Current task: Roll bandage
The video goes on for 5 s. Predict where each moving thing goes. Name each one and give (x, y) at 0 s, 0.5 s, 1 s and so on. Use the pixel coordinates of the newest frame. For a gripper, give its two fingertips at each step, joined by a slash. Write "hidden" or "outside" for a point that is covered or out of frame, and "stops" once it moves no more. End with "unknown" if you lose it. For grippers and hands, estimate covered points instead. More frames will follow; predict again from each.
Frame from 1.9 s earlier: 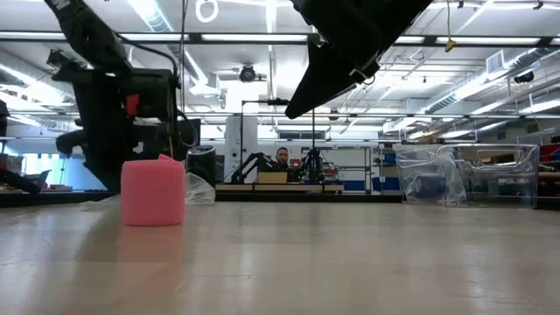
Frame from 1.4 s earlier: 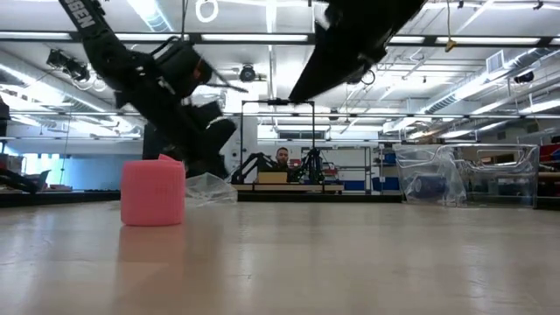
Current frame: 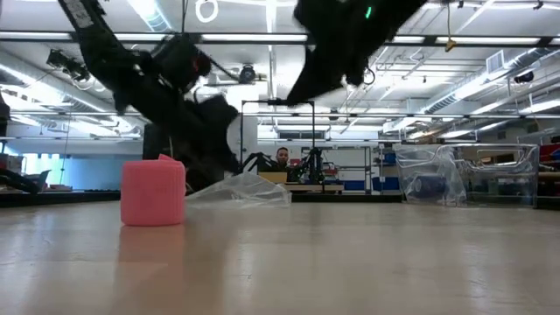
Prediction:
clear zip bag: (233, 192) (233, 192) (232, 193) (236, 176) hidden hidden hidden hidden hidden hidden hidden
robot's left gripper: (242, 173)/(242, 173) (220, 94)/(220, 94) (213, 96)/(213, 96) (214, 83)/(214, 83) outside outside outside outside outside outside outside
robot's right gripper: (286, 105)/(286, 105) (267, 136)/(270, 138) (248, 195)/(258, 197) (251, 194)/(252, 194) (284, 30)/(284, 30) outside outside outside outside outside outside

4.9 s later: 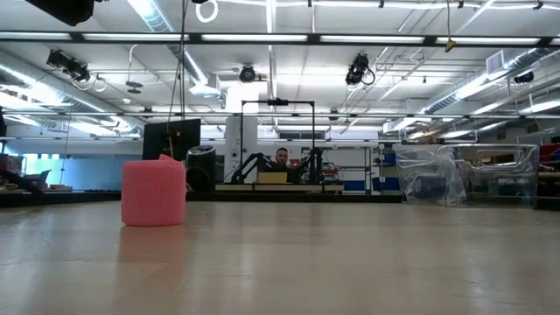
clear zip bag: hidden hidden hidden hidden (315, 77) (312, 89) (309, 113) (314, 118) (320, 113) (319, 115) (314, 121)
robot's left gripper: outside outside outside outside (258, 6)/(258, 6) (253, 36)/(253, 36) (252, 44)/(252, 44) (267, 48)/(267, 48) (269, 41)/(269, 41) (269, 44)/(269, 43) (269, 46)/(269, 46)
robot's right gripper: outside outside outside outside outside outside (288, 1)/(289, 10) (273, 37)/(275, 42) (272, 35)/(273, 39) (272, 35)/(274, 40) (281, 47)/(281, 48)

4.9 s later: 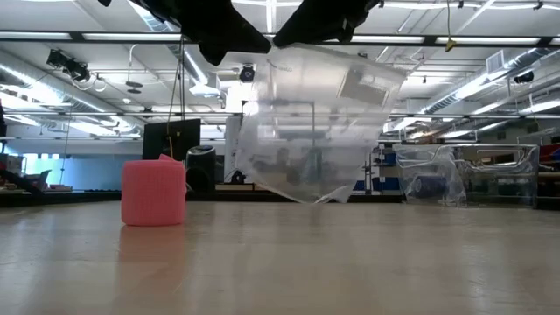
clear zip bag: (315, 121) (309, 123) (304, 125) (303, 124) (309, 110) (295, 56) (285, 31) (286, 31) (286, 31) (281, 32) (270, 45)
robot's left gripper: (269, 46)/(269, 45) (269, 45)/(269, 45) (270, 44)/(270, 44) (270, 43)/(270, 43) (273, 37)/(273, 37) outside outside outside outside outside outside
robot's right gripper: (278, 45)/(278, 47) (314, 56)/(314, 57) (359, 86)/(358, 86) (391, 93)/(390, 94) (392, 42)/(390, 46) (383, 1)/(384, 9) outside outside outside outside (315, 1)/(315, 1)

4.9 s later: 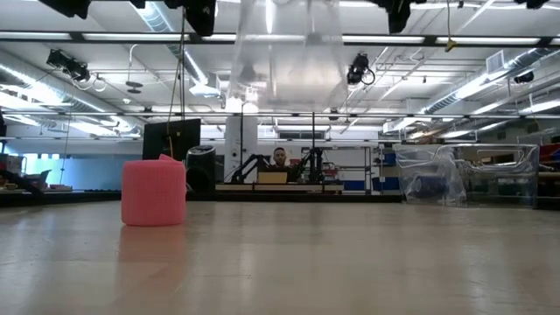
clear zip bag: (288, 42) (220, 54) (218, 59) (236, 81) (266, 104) (273, 126) (258, 139) (251, 143) (246, 142) (242, 140) (240, 140)
robot's left gripper: outside outside outside (259, 22)/(259, 22) (259, 38)/(259, 38) (250, 64)/(250, 64) (243, 78)/(243, 78) (234, 83)/(234, 83) (221, 78)/(221, 78) stops
robot's right gripper: outside (281, 13)/(281, 13) (272, 18)/(272, 18) (277, 36)/(278, 37) (311, 52)/(314, 57) (341, 25)/(343, 34) (341, 7)/(342, 21) (243, 48)/(252, 62) (163, 160)/(197, 169) (135, 154)/(178, 170) (129, 154)/(168, 171)

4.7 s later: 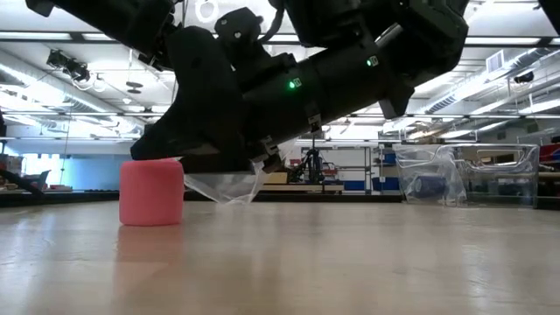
pink bandage roll: (151, 192) (149, 193) (145, 189) (187, 111) (257, 24) (262, 69) (258, 81) (256, 61) (247, 76) (260, 108) (295, 182)
clear zip bag: (240, 140) (240, 140) (240, 140) (239, 139) (233, 135) (218, 124) (204, 98) (221, 101) (171, 65) (175, 91) (185, 148)
robot's left gripper: (219, 75)/(219, 75) (219, 75)/(219, 75) (219, 75)/(219, 75) (219, 75)/(219, 75) (221, 65)/(221, 65) (221, 61)/(221, 61) (225, 48)/(225, 48) (226, 42)/(226, 42) (232, 22)/(232, 22) (232, 14)/(232, 14) (207, 82)/(207, 82)
robot's right gripper: (135, 154)/(174, 169) (129, 158)/(168, 172) (141, 170)/(164, 175) (177, 77)/(189, 86) outside (259, 46)/(265, 44) (255, 68)/(263, 68) (239, 34)/(245, 35) (233, 42)/(236, 43) (226, 37)/(230, 41) (252, 76)/(256, 79)

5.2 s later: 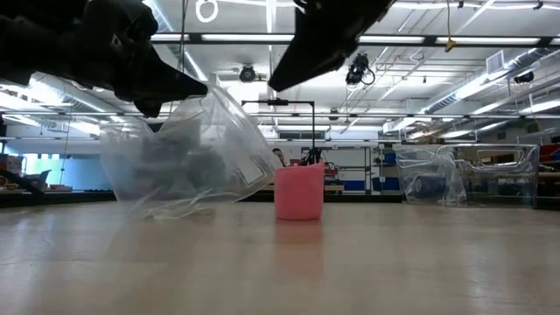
pink bandage roll: (299, 192) (299, 192) (299, 192) (300, 192) (296, 168) (290, 106) (297, 33) (284, 49) (277, 59) (267, 59) (257, 50)
clear zip bag: (189, 156) (189, 157) (189, 162) (191, 163) (187, 160) (211, 151) (250, 146) (250, 141) (244, 132) (228, 111) (215, 83)
robot's left gripper: (206, 90)/(206, 90) (204, 94)/(204, 94) (202, 102)/(202, 102) (201, 107)/(200, 107) (201, 105)/(201, 105) (199, 97)/(199, 97) (206, 86)/(206, 86) (218, 64)/(218, 64) (223, 54)/(223, 54) (226, 40)/(226, 40) (233, 13)/(233, 13)
robot's right gripper: (270, 86)/(273, 89) (310, 108)/(311, 112) (326, 97)/(321, 104) (308, 147)/(301, 146) (299, 198)/(293, 193) (276, 75)/(277, 75) (296, 27)/(296, 29) (275, 47)/(276, 48) (272, 41)/(272, 43) (265, 50)/(265, 52) (254, 37)/(254, 43)

